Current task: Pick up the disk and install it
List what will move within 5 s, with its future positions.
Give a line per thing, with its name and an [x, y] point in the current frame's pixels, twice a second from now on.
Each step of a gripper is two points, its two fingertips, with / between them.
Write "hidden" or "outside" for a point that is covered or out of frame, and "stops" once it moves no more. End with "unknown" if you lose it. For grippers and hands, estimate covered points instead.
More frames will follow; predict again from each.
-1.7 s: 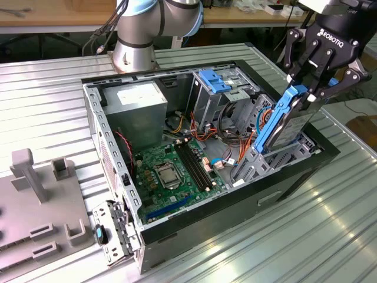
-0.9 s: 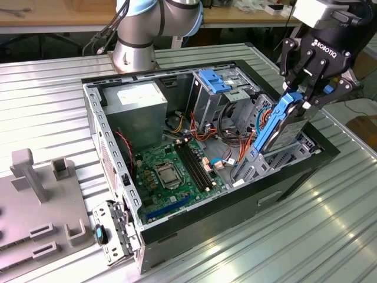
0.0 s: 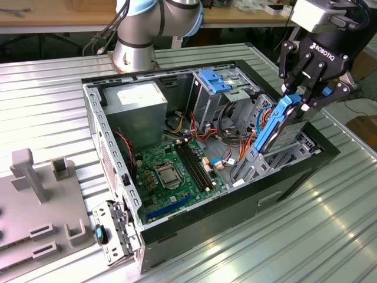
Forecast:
hard disk in blue caddy: [291, 124] [290, 126] [290, 127] [289, 127] [288, 128] [288, 129] [287, 130] [287, 131] [286, 132] stops
gripper: [285, 106]/[295, 116] [284, 107]/[295, 117] [284, 108]/[294, 118] [283, 109]/[293, 120] [282, 111]/[292, 121] [282, 112]/[292, 122] [281, 113]/[291, 123] [281, 114]/[291, 124] [280, 115]/[290, 125] stops

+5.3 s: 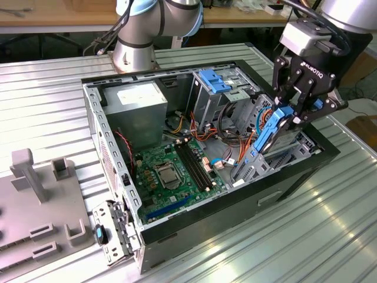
hard disk in blue caddy: [284, 134] [283, 136] [283, 137] [282, 138] [281, 139] [281, 140] [280, 141] [279, 142] stops
gripper: [278, 118]/[288, 128] [278, 119]/[287, 129] [277, 120]/[287, 130] [276, 121]/[286, 131] [276, 122]/[285, 132] [275, 123]/[285, 133] [275, 124]/[284, 134] [274, 125]/[283, 136] [274, 126]/[283, 136] stops

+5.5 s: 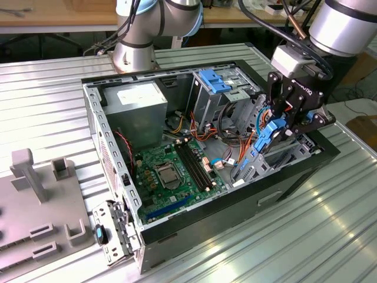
hard disk in blue caddy: [277, 145] [277, 146] [276, 147] [275, 148] [274, 149] [274, 150] [272, 152] [270, 155] [268, 158] [266, 160] [265, 162]
gripper: [272, 129]/[281, 139] [271, 130]/[280, 140] [271, 131]/[280, 141] [270, 132]/[279, 142] [270, 133]/[278, 143] [269, 134]/[278, 144] stops

